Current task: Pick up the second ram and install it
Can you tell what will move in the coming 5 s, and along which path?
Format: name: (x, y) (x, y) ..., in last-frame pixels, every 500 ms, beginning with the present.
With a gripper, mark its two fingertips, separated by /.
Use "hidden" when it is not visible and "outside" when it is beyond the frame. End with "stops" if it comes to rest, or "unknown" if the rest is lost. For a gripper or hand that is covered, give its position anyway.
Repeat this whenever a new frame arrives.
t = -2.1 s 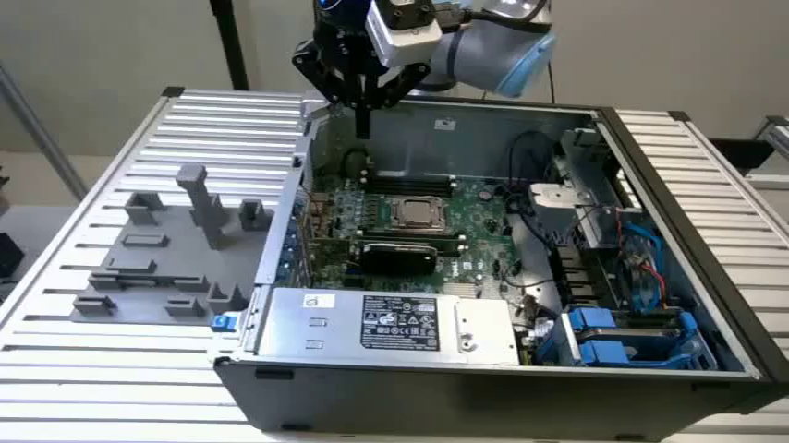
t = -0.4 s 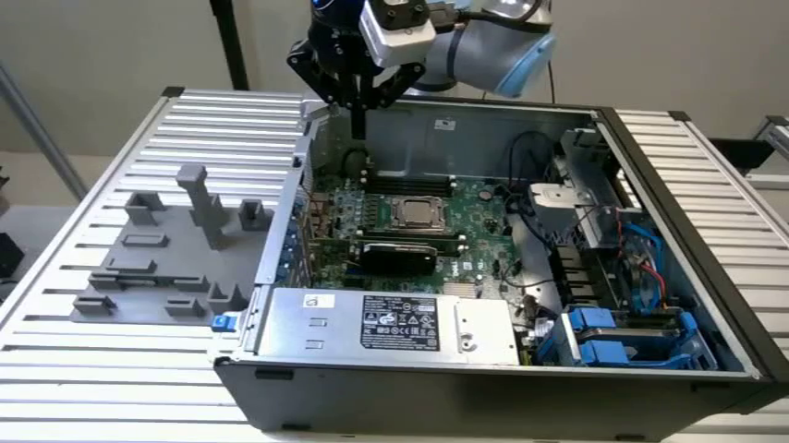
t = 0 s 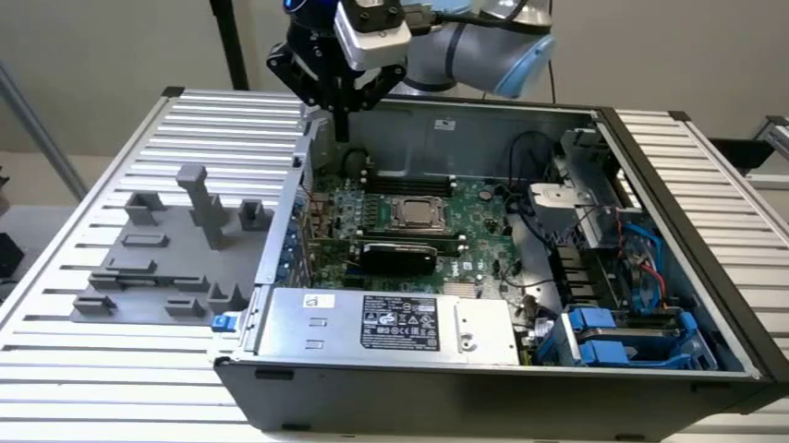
gripper: (342, 139)/(342, 139) (319, 142)/(319, 142) (297, 145)/(297, 145) (275, 149)/(275, 149) (253, 153)/(253, 153) (231, 159)/(231, 159) (210, 164)/(210, 164) (189, 170)/(189, 170) (168, 176)/(168, 176) (148, 182)/(148, 182) (127, 187)/(127, 187)

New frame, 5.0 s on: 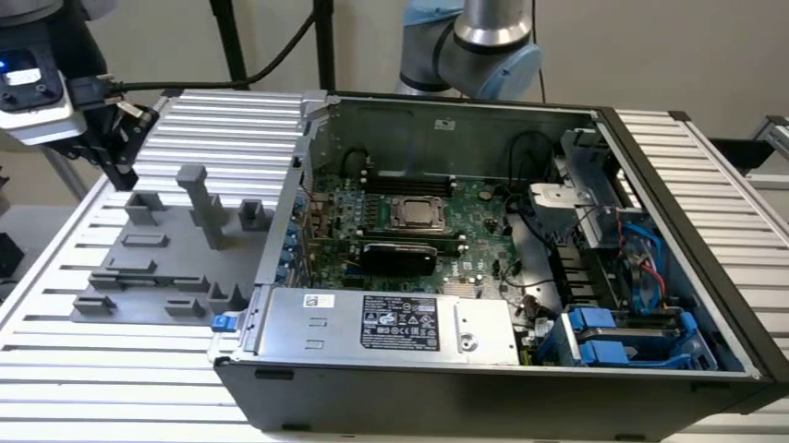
gripper: (127, 187)/(127, 187) (112, 193)/(112, 193) (109, 194)/(109, 194) (109, 194)/(109, 194) (109, 194)/(109, 194) (113, 194)/(113, 194) (115, 195)/(115, 195) (116, 197)/(116, 197) (117, 199)/(117, 199) stops

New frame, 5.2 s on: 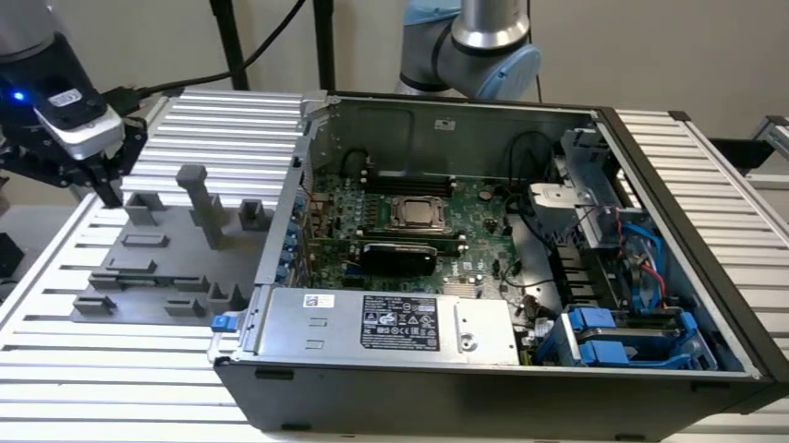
gripper: (118, 204)/(118, 204) (119, 206)/(119, 206) (120, 208)/(120, 208) (120, 211)/(120, 211) (121, 213)/(121, 213) (121, 215)/(121, 215) (122, 217)/(122, 217) (123, 220)/(123, 220) (124, 222)/(124, 222) (127, 224)/(127, 224) (128, 226)/(128, 226)

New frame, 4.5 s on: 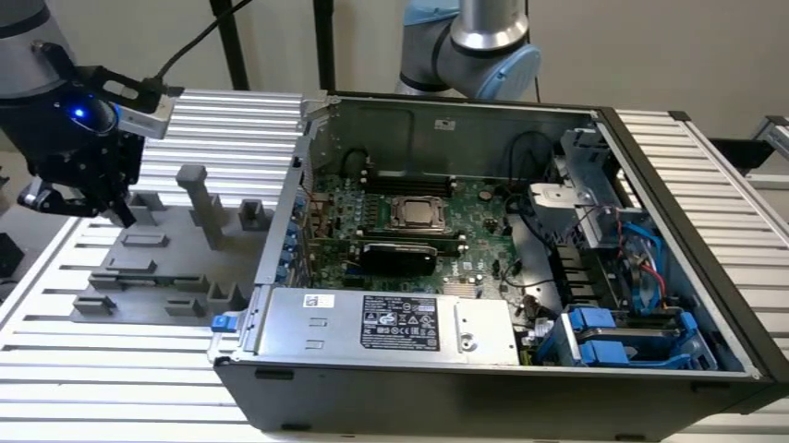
gripper: (127, 224)/(127, 224) (128, 226)/(128, 226) (129, 228)/(129, 228) (129, 230)/(129, 230) (130, 232)/(130, 232) (132, 236)/(132, 236) (143, 205)/(108, 260) (143, 208)/(109, 263) (146, 213)/(113, 268) (148, 218)/(116, 273) (151, 223)/(120, 277)

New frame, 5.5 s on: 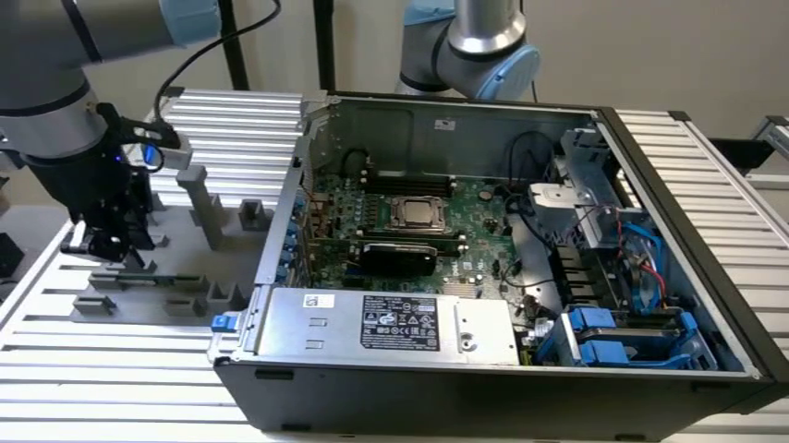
gripper: (154, 227)/(123, 282) (156, 232)/(127, 286) (158, 237)/(129, 292) (159, 243)/(130, 297) (160, 246)/(132, 301) (162, 249)/(134, 304) (163, 250)/(136, 304) (163, 249)/(136, 304) (154, 281)/(154, 281) stops

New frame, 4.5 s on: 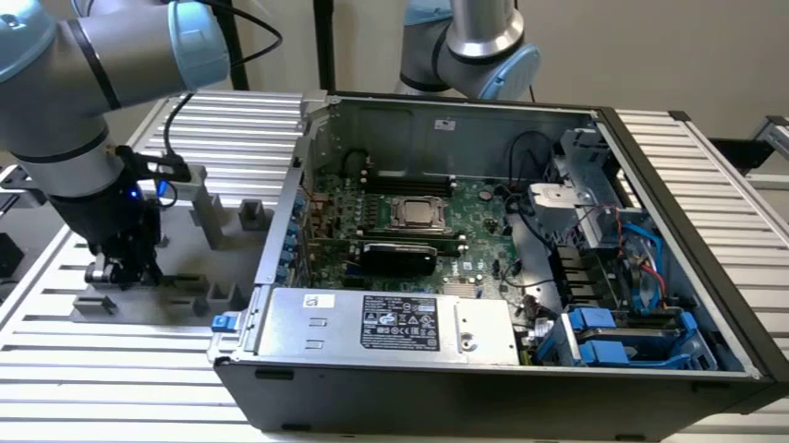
green RAM stick: (147, 281) (147, 281) (147, 281) (147, 281) (147, 281) (146, 279) (145, 275) (143, 271) (137, 261) (130, 249) (121, 236)
gripper: (154, 281)/(154, 281) (154, 281)/(154, 281) (154, 281)/(154, 281) (154, 281)/(154, 281) (154, 281)/(154, 281) (154, 281)/(154, 281) (153, 278)/(153, 278) (148, 272)/(148, 272) (141, 261)/(141, 261) (133, 250)/(133, 250) (126, 237)/(126, 237)

